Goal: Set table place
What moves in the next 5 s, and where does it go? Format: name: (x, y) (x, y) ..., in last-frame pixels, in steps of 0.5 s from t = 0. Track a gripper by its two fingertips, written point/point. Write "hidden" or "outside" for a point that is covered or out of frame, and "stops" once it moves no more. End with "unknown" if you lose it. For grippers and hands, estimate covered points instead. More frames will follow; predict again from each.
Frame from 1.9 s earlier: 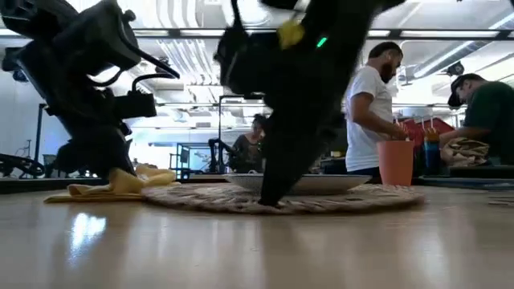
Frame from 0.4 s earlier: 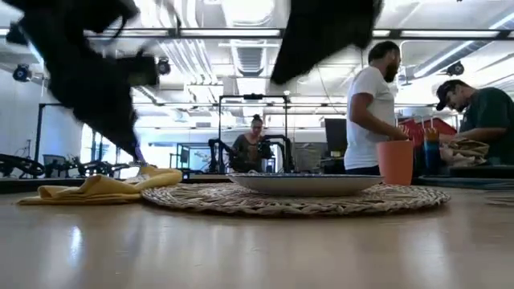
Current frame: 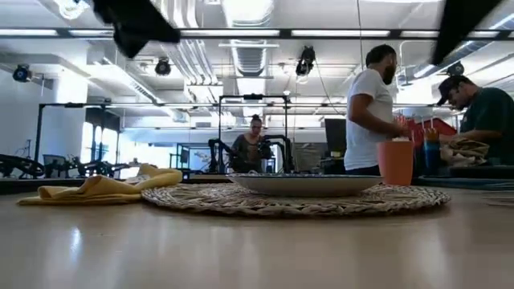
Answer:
fork with pink handle: (501, 197) (501, 197) (501, 197) (466, 80) (261, 60) (137, 117) (114, 150) (117, 170) (114, 182) (111, 189) (111, 189)
left gripper: (130, 58)/(178, 39) (131, 38)/(174, 14) (132, 38)/(177, 16) (133, 38)/(177, 16) (127, 48)/(151, 26) (117, 72)/(120, 55) (106, 88)/(110, 68) (105, 88)/(111, 53) (105, 87)/(112, 53) (94, 106)/(103, 67) (82, 134)/(93, 100)
right gripper: (431, 63)/(438, 65) outside outside (492, 87)/(500, 92) (239, 47)/(244, 51) (142, 106)/(144, 111) (118, 141)/(122, 146) (123, 158)/(127, 162) (121, 148)/(132, 160) (205, 133)/(215, 143) (354, 126)/(359, 127)

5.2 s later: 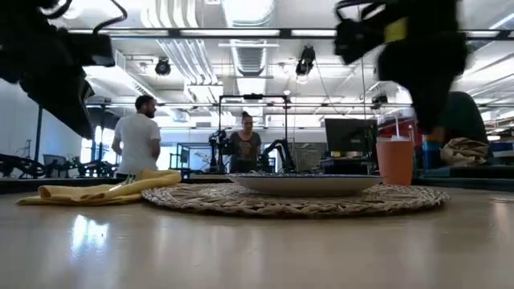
spoon with pink handle: (503, 201) (503, 201) (503, 201) (503, 201) (503, 201) (503, 201) (503, 200) (504, 198) (465, 173) (415, 171) (404, 186)
left gripper: (90, 139)/(95, 131) (104, 169)/(108, 164) (115, 177)/(121, 174) (131, 161)/(136, 157) (146, 144)/(150, 140) (147, 132)/(151, 128) (145, 121)/(149, 117) (143, 115)/(147, 111) (147, 111)/(151, 107) (149, 110)/(153, 105) (146, 112)/(150, 108)
right gripper: (425, 133)/(430, 133) (463, 149)/(471, 149) (449, 144)/(456, 144) outside outside outside outside outside (422, 156)/(431, 157) (402, 170)/(410, 171) (385, 178)/(399, 180)

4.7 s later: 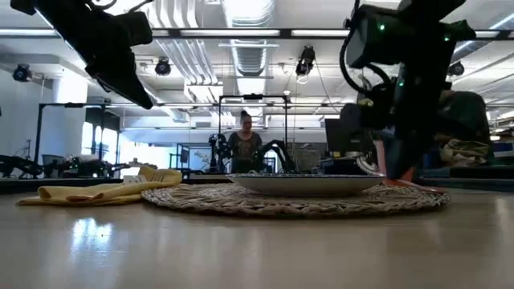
spoon with pink handle: (399, 181) (408, 190) stops
left gripper: (149, 110)/(153, 105) (144, 113)/(148, 109) (134, 120)/(138, 116) (137, 119)/(141, 114) (136, 120)/(141, 116) (136, 121)/(140, 117) (132, 122)/(136, 118) stops

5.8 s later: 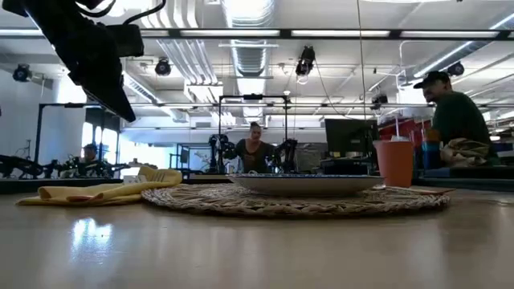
table knife: (506, 204) (490, 208) (496, 211) (503, 210) hidden (500, 211) (494, 213) (491, 212) (492, 211) (490, 212) hidden
left gripper: (131, 123)/(136, 119) (131, 123)/(136, 119) (133, 122)/(137, 118) (133, 121)/(137, 117) (136, 120)/(140, 116) (146, 112)/(151, 107) (154, 102)/(159, 97) (153, 102)/(157, 97) (154, 101)/(159, 96) (160, 96)/(164, 91) (159, 96)/(163, 91)

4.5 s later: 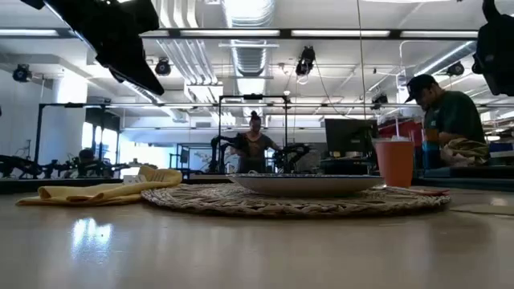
round woven placemat: (296, 201) (296, 201) (296, 201) (293, 200) (284, 200) (272, 200) stops
white plate with blue pattern: (305, 184) (305, 184) (305, 184) (304, 184) (295, 185) (281, 185) stops
yellow cloth napkin: (101, 190) (101, 190) (101, 190) (101, 190) (95, 190) (87, 190) stops
fork with pink handle: (120, 187) (120, 187) (120, 187) (120, 187) (114, 187) (105, 187) stops
spoon with pink handle: (408, 190) (408, 190) (408, 190) (407, 190) (398, 190) (386, 190) stops
table knife: (490, 212) hidden (442, 149) (416, 171) (395, 187) (387, 190) stops
orange plastic cup: (395, 163) (395, 163) (395, 163) (395, 163) (395, 163) (395, 163) (395, 163) (395, 163) (401, 163) (374, 158) (356, 158)
left gripper: (160, 96)/(164, 91) (159, 96)/(163, 91) (161, 93)/(165, 89) (159, 94)/(163, 90) (158, 96)/(162, 91) (158, 96)/(162, 91) (162, 107)/(166, 102) (166, 121)/(170, 117) (170, 127)/(174, 123) (176, 125)/(180, 121) (179, 124)/(183, 120)
right gripper: outside outside (419, 147)/(429, 149) (394, 167)/(403, 168) (367, 170)/(380, 172) (349, 153)/(368, 156) (356, 148)/(373, 149) (368, 147)/(382, 144) (386, 155)/(397, 149) (364, 153)/(375, 146) (345, 153)/(356, 146)

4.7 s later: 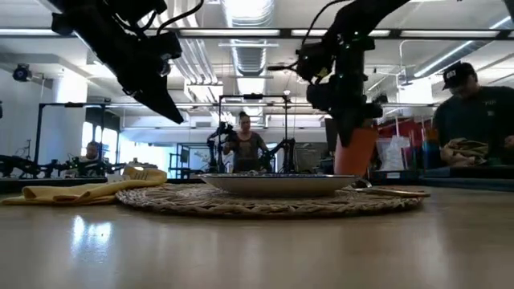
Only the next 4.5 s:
left gripper: (179, 124)/(183, 120) (178, 124)/(183, 120) (181, 116)/(186, 112) (85, 59)/(123, 35) (100, 75)/(136, 48) (115, 83)/(146, 51) (114, 92)/(149, 61) (122, 107)/(153, 76) (123, 112)/(151, 78) (124, 104)/(143, 62)
right gripper: (345, 148)/(355, 141) (346, 157)/(357, 149) (345, 123)/(355, 122) (430, 17)/(479, 14) (438, 38)/(485, 49) (444, 37)/(483, 67) (430, 39)/(470, 72) (410, 59)/(450, 91) (384, 89)/(434, 113) (386, 93)/(434, 119)

